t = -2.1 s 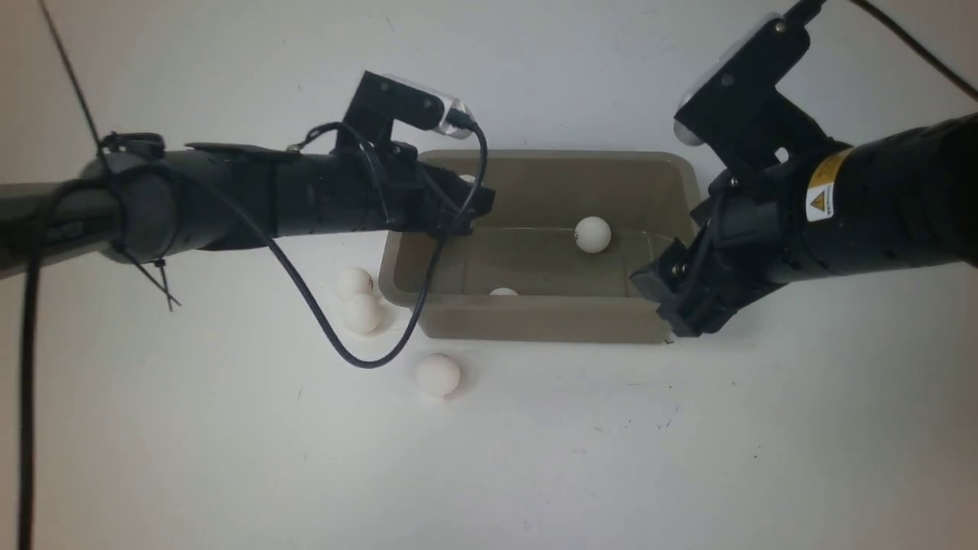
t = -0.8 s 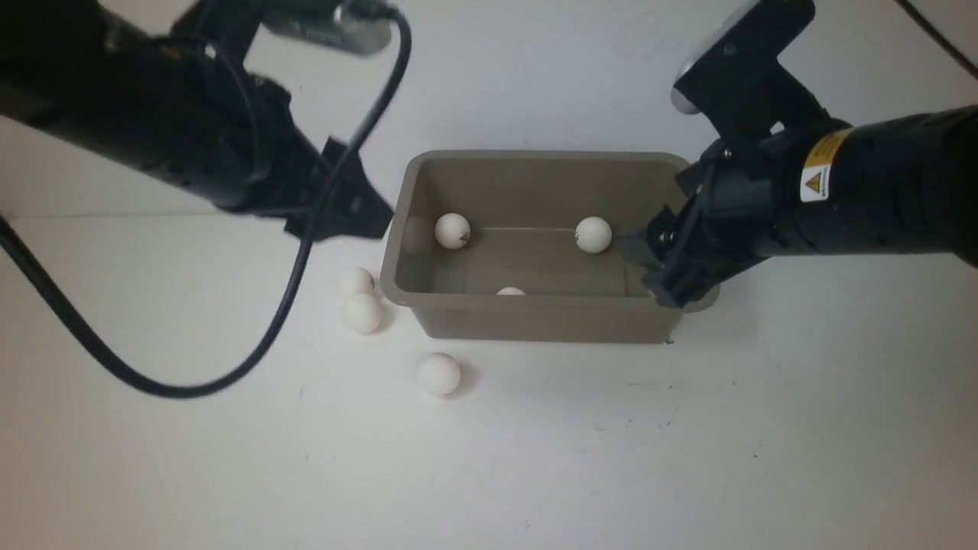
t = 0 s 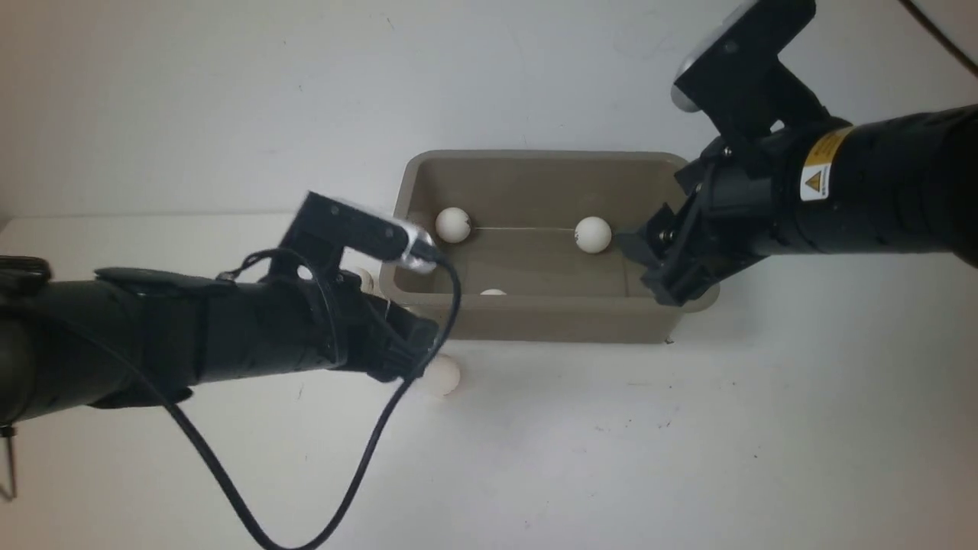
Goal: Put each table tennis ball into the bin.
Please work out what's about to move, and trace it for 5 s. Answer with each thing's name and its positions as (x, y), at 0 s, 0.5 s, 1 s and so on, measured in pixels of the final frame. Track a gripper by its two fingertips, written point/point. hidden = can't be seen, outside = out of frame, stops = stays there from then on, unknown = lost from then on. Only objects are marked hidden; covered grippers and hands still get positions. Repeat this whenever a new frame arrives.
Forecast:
white table tennis ball: (439, 374) (452, 373) (470, 376) (500, 390) (495, 396) (492, 401) (491, 402) hidden hidden hidden (510, 383)
robot's left gripper: (407, 364)/(443, 385) (442, 375)/(475, 396) (466, 370)/(481, 380) (501, 348)/(507, 353) (418, 255)/(456, 289) (415, 278)/(452, 312) (502, 389)/(537, 419) (479, 369)/(519, 389) (477, 379)/(517, 396) (484, 384)/(523, 397) (492, 380)/(515, 387)
robot's right gripper: (634, 237)/(684, 187) (633, 237)/(684, 186) (633, 237)/(683, 186) (659, 269)/(709, 218) (596, 371)/(639, 326) (573, 368)/(611, 322) (600, 282)/(642, 227) stops

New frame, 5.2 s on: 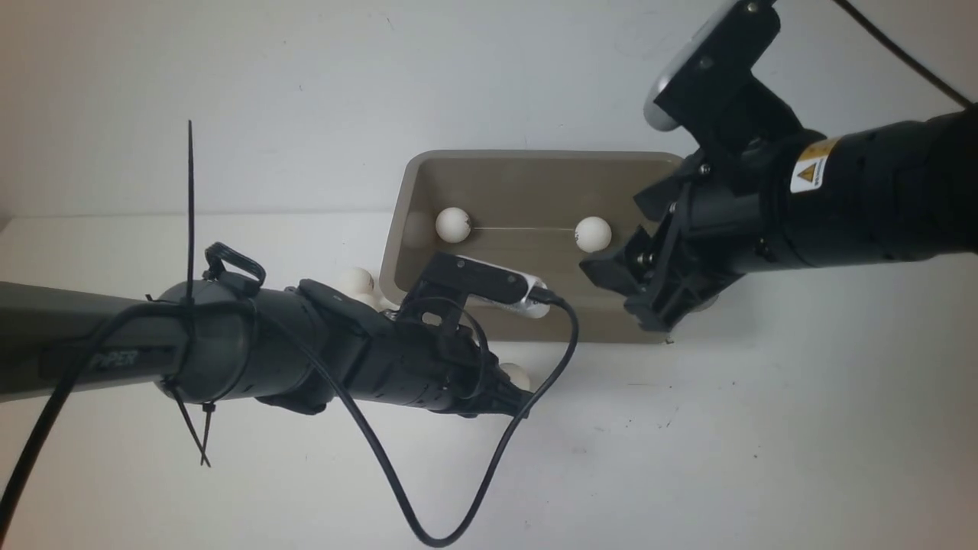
white table tennis ball: (510, 383) (498, 370) (492, 365) hidden hidden hidden (410, 368) hidden hidden hidden (402, 295)
robot's left gripper: (505, 385)/(508, 386) (507, 390)/(529, 399) (495, 375)/(542, 391) (488, 370)/(533, 383) (498, 310)/(544, 321) (368, 358)/(408, 367) (368, 363)/(420, 372) (359, 358)/(410, 369) (344, 354)/(390, 365) (354, 364)/(387, 374) (389, 319)/(424, 335)
robot's right gripper: (597, 265)/(641, 210) (596, 256)/(639, 200) (602, 250)/(644, 192) (604, 244)/(646, 185) (603, 238)/(645, 179) (602, 236)/(645, 176) (600, 235)/(643, 177) (599, 235)/(642, 176) (599, 235)/(642, 176) (601, 229)/(644, 169) (604, 225)/(646, 164)

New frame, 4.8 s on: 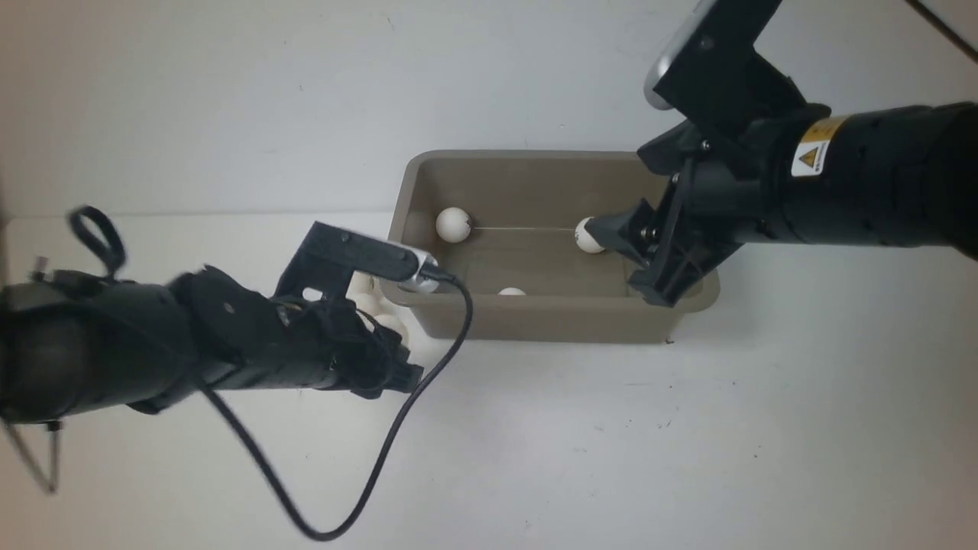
white table tennis ball: (387, 335) (434, 217) (452, 218) (459, 268) (453, 276) (447, 285) (444, 287) (447, 277) (453, 269) stops
white table tennis ball: (510, 306) (510, 306) (528, 308) (559, 312) hidden hidden hidden hidden hidden (568, 310) (573, 309)
robot's left gripper: (384, 345)/(418, 358) (430, 175)/(463, 194) (470, 194)/(509, 225) (329, 160)/(375, 178) (270, 206)/(315, 229) (335, 305)/(363, 338) (344, 301)/(377, 328) (344, 302)/(378, 327) (347, 304)/(381, 329) (353, 304)/(387, 327) (354, 311)/(377, 330)
robot's right gripper: (604, 226)/(646, 165) (600, 214)/(643, 153) (597, 196)/(642, 135) (596, 187)/(642, 126) (594, 170)/(642, 108) stops

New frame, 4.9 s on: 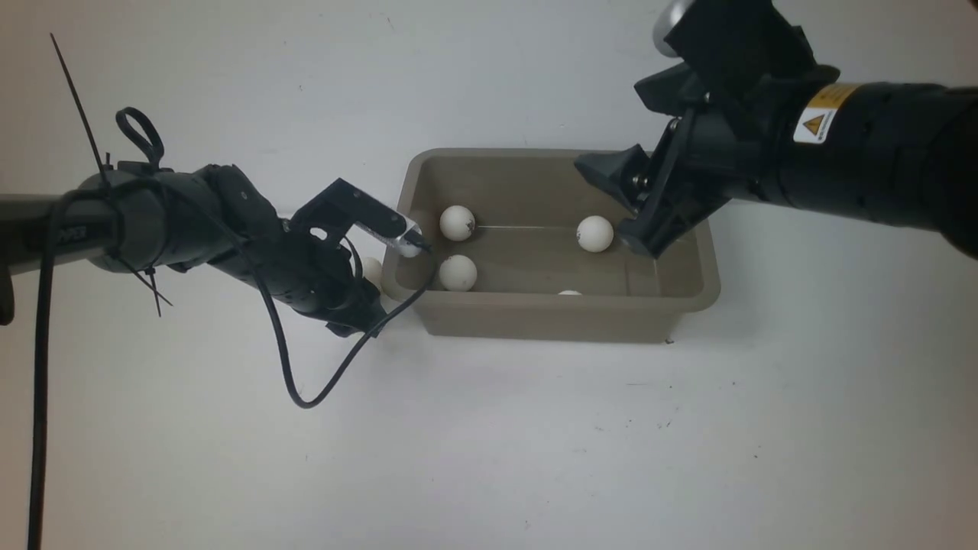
white table tennis ball: (457, 223) (457, 223) (457, 223) (457, 223) hidden (459, 223) (464, 224) (469, 225) (504, 225) (552, 232) (558, 234)
white table tennis ball: (457, 273) (458, 269) (458, 270) (458, 270) (458, 269) (458, 267) (461, 269) (465, 272) (474, 272) (481, 278) (494, 278)
white table tennis ball: hidden hidden hidden (453, 210) (483, 251) (528, 251) (553, 242) (578, 232) (584, 232) (593, 232) (605, 232)
white table tennis ball: (570, 309) (584, 309) (586, 306) (583, 306) (585, 306) (586, 306) (589, 306) (591, 306) (604, 306) (616, 304) (627, 304)
white table tennis ball: (594, 234) (594, 234) (594, 234) (594, 234) (594, 234) (598, 233) (606, 233) (614, 232) (619, 232) (630, 232) (642, 231)
grey-brown plastic bin: (550, 244) (552, 244) (552, 244) (552, 244) (552, 244) (554, 244) (560, 244) (565, 244) (576, 244) (588, 244) (602, 244)
robot's left gripper: (358, 306)/(382, 323) (295, 336)/(318, 357) (384, 202)/(407, 225) (452, 189)/(473, 209) (390, 148)/(425, 172) (282, 165)/(309, 198) (319, 209)/(337, 246) (370, 218)/(400, 244) (389, 229)/(420, 254) (398, 230)/(429, 254) (415, 236)/(445, 264)
robot's right gripper: (593, 163)/(642, 101) (594, 161)/(642, 99) (592, 141)/(643, 78) (594, 138)/(641, 80) (595, 138)/(641, 80) (595, 138)/(641, 80) (595, 139)/(641, 80) (596, 141)/(641, 82) (596, 148)/(641, 89) stops

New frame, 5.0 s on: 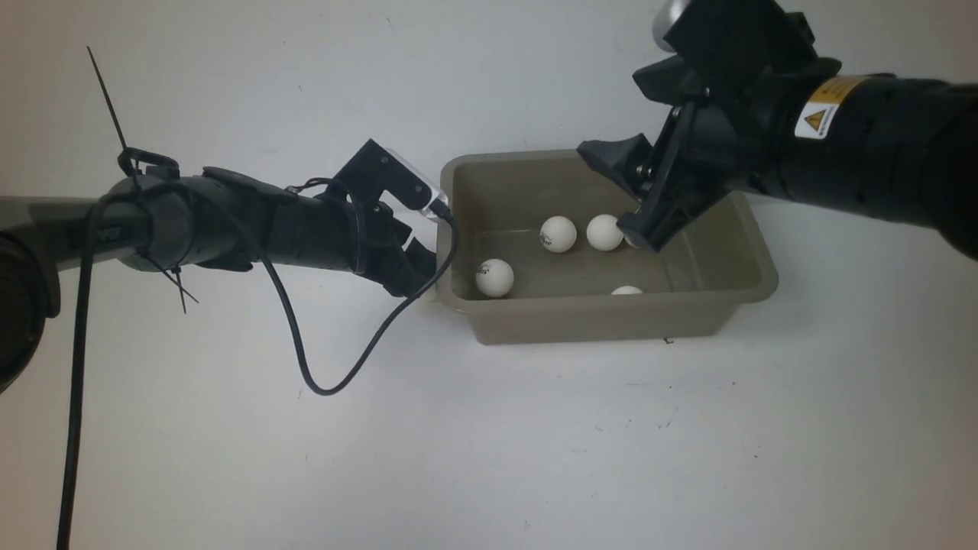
white table tennis ball: hidden hidden hidden hidden (417, 275) hidden (497, 199) (493, 232) (490, 249) (489, 253) (490, 262)
robot's left gripper: (415, 236)/(445, 264) (415, 243)/(444, 271) (417, 251)/(446, 277) (414, 267)/(443, 293) (414, 268)/(435, 286) (402, 192)/(425, 213) (484, 174)/(504, 198) (460, 149)/(496, 183) outside outside outside
robot's right gripper: (596, 149)/(641, 90) (597, 154)/(641, 96) (597, 154)/(640, 96) (597, 157)/(640, 99) (597, 157)/(640, 99) (597, 157)/(641, 98) (597, 157)/(641, 98) (628, 72)/(683, 5) (782, 25)/outside outside outside

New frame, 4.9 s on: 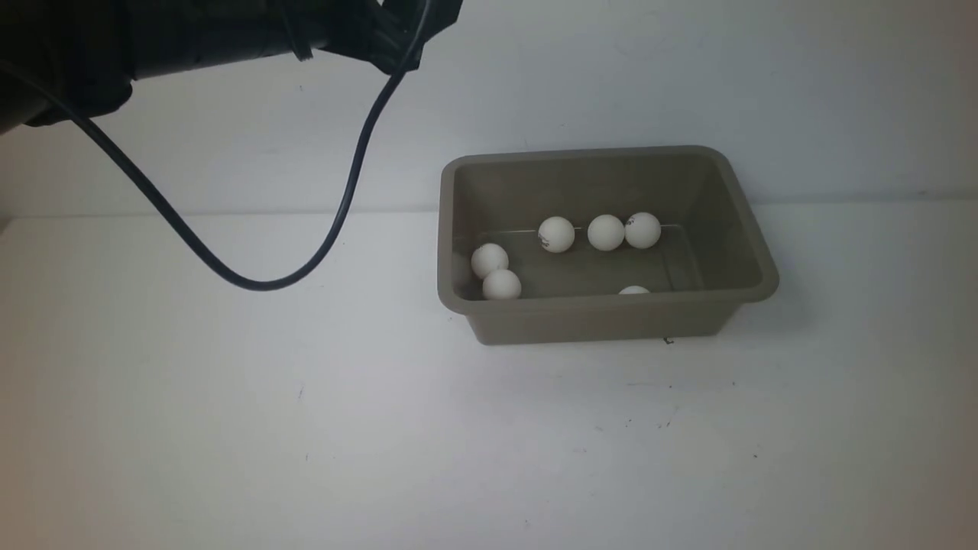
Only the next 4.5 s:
robot's right gripper: outside (926, 301)/outside (889, 349)/(958, 304) (867, 353)/(924, 309) outside (926, 460)/(962, 439) (927, 459)/(963, 439) (927, 462)/(963, 442) (899, 525)/(932, 505) (898, 524)/(931, 502)

